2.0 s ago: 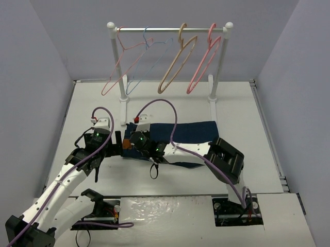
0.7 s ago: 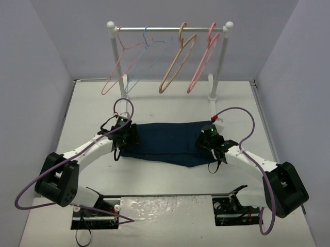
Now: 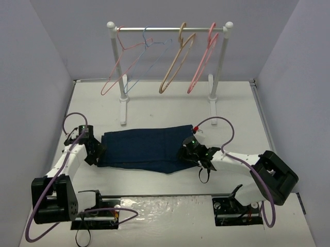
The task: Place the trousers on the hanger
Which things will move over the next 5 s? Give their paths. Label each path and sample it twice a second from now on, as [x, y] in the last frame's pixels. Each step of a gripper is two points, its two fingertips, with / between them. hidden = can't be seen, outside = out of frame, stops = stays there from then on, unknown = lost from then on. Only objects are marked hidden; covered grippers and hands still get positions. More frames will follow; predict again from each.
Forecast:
left gripper: [105, 148]/[98, 161] [119, 123]/[126, 144] [125, 131]/[131, 151] [125, 131]/[131, 150] [123, 129]/[128, 148] [119, 126]/[124, 147] [117, 120]/[125, 140] [123, 91]/[136, 108] [171, 51]/[173, 73] [178, 53]/[178, 73] [180, 54]/[179, 71]
right gripper: [178, 156]/[183, 147] [184, 130]/[195, 113] [186, 132]/[201, 118] [184, 135]/[200, 120] [187, 149]/[201, 135] [189, 134]/[204, 120] [191, 122]/[207, 107] [199, 109]/[213, 94] [207, 128]/[220, 112] [207, 132]/[221, 115] [207, 133]/[220, 116]

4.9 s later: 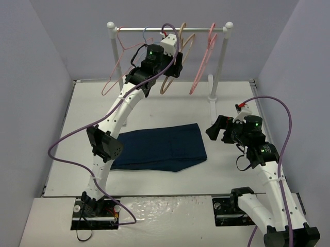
dark blue denim trousers: [156, 148] [156, 148] [156, 148] [156, 148] [156, 148] [156, 148] [148, 150] stops
tan plastic hanger: [178, 60] [179, 61] [181, 59] [167, 72] [152, 105] [143, 134] [144, 134] [158, 136] [168, 141] [165, 143] [162, 144]
left gripper: [180, 53]/[179, 71] [179, 64]/[178, 69] [176, 63]/[175, 68] [163, 77]/[162, 82] [148, 111]/[147, 116] [140, 139]/[139, 143] [141, 139]/[140, 144] [154, 141]/[153, 145] [164, 146]/[163, 150] [161, 150]/[160, 154] [157, 152]/[156, 156]
right gripper: [207, 132]/[220, 116] [206, 136]/[219, 118] [205, 136]/[218, 119] [205, 137]/[217, 120] [194, 150]/[202, 132] [180, 164]/[183, 147] [170, 167]/[172, 150] [182, 158]/[191, 141] [189, 158]/[199, 141] [186, 158]/[197, 142] [188, 149]/[198, 134]

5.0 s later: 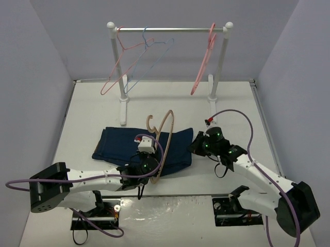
dark blue denim trousers: [145, 150] [148, 148] [141, 148] [140, 149] stops
tan plastic hanger: [161, 145] [158, 145] [156, 147] [151, 147] [151, 146] [150, 145] [151, 145] [152, 145] [152, 144] [155, 142] [157, 142]
left gripper: [157, 152]/[156, 156] [154, 154]/[153, 158] [151, 156]/[150, 160] [147, 155]/[146, 159] [147, 155]/[146, 159] [146, 153]/[146, 157] [147, 153]/[146, 157] [149, 153]/[148, 157] [149, 153]/[148, 157] [151, 152]/[150, 156] [152, 151]/[152, 155]
right gripper: [189, 149]/[199, 134] [183, 142]/[188, 136] [160, 147]/[163, 142] [155, 150]/[158, 144] [151, 151]/[155, 138] [152, 150]/[156, 133] [161, 158]/[167, 142] [151, 167]/[154, 151] [157, 146]/[162, 132] [155, 136]/[157, 124] [152, 133]/[154, 126]

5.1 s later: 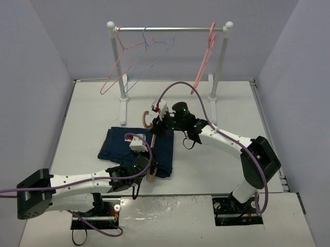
dark blue denim trousers: [139, 150] [139, 150] [139, 150] [139, 150] [139, 150] [139, 150] [138, 148] [138, 140] [141, 135] [145, 135] [149, 137]
tan plastic hanger: [157, 142] [156, 143] [157, 144] [157, 143] [157, 142] [157, 142] [157, 143] [157, 140] [158, 139] [160, 138] [163, 133]
left gripper: [153, 151]/[152, 155] [143, 142]/[153, 156] [141, 134]/[147, 152] [144, 127]/[149, 146] [145, 129]/[149, 145] [146, 132]/[148, 145] [145, 132]/[147, 138] [144, 120]/[146, 124] [140, 118]/[141, 122] [138, 122]/[139, 126] [141, 127]/[142, 131]
right gripper: [153, 132]/[155, 127] [153, 133]/[156, 129] [154, 135]/[157, 130] [154, 134]/[157, 129] [154, 134]/[157, 129] [154, 134]/[157, 129] [155, 134]/[158, 129] [156, 131]/[158, 127] [157, 131]/[160, 126] [160, 130]/[163, 125] [163, 126]/[166, 121]

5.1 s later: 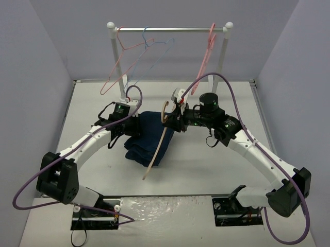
dark blue denim trousers: [150, 137] [152, 135] [153, 132] [151, 131] [157, 131] [168, 133] [172, 133] [173, 126] [170, 121] [170, 118] [170, 117]
tan plastic hanger: [163, 132] [163, 128] [165, 134] [167, 139] [167, 132] [165, 123] [166, 118] [164, 111] [159, 105] [157, 102] [156, 101]
left gripper: [141, 128]/[142, 132] [145, 124]/[146, 128] [142, 115]/[143, 119] [140, 113]/[140, 118] [142, 120]/[143, 124] [148, 122]/[150, 131] [139, 110]/[145, 129] [120, 99]/[131, 115] [140, 99]/[141, 121] [149, 100]/[146, 119] [151, 104]/[148, 114]
right gripper: [163, 125]/[166, 120] [164, 122]/[167, 117] [166, 127]/[169, 123] [169, 133]/[171, 128] [168, 125]/[171, 120] [165, 113]/[168, 108] [165, 108]/[168, 103] [162, 100]/[165, 96] [156, 94]/[159, 90] [155, 92]/[159, 84] [155, 91]/[160, 79]

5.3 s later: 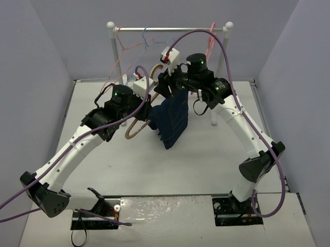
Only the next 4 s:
dark blue denim trousers: [170, 117] [169, 100] [179, 74] [180, 72] [179, 69] [181, 70] [178, 75] [174, 80] [171, 84]
tan plastic hanger: [156, 100] [158, 86] [170, 62] [173, 61] [172, 59] [174, 60] [173, 61] stops
left gripper: [152, 107]/[149, 112] [153, 94]/[151, 99] [168, 68]/[166, 73] [171, 66]/[169, 71] [171, 64]/[169, 70] [173, 64]/[171, 70] [143, 89]/[145, 99] [104, 119]/[112, 134] [75, 142]/[88, 160]
right gripper: [155, 91]/[161, 76] [196, 107]/[187, 89] [217, 119]/[212, 99] [222, 126]/[218, 106] [226, 131]/[222, 111] [233, 138]/[228, 117] [239, 143]/[235, 121] [245, 147]/[244, 126] [250, 151]/[250, 129]

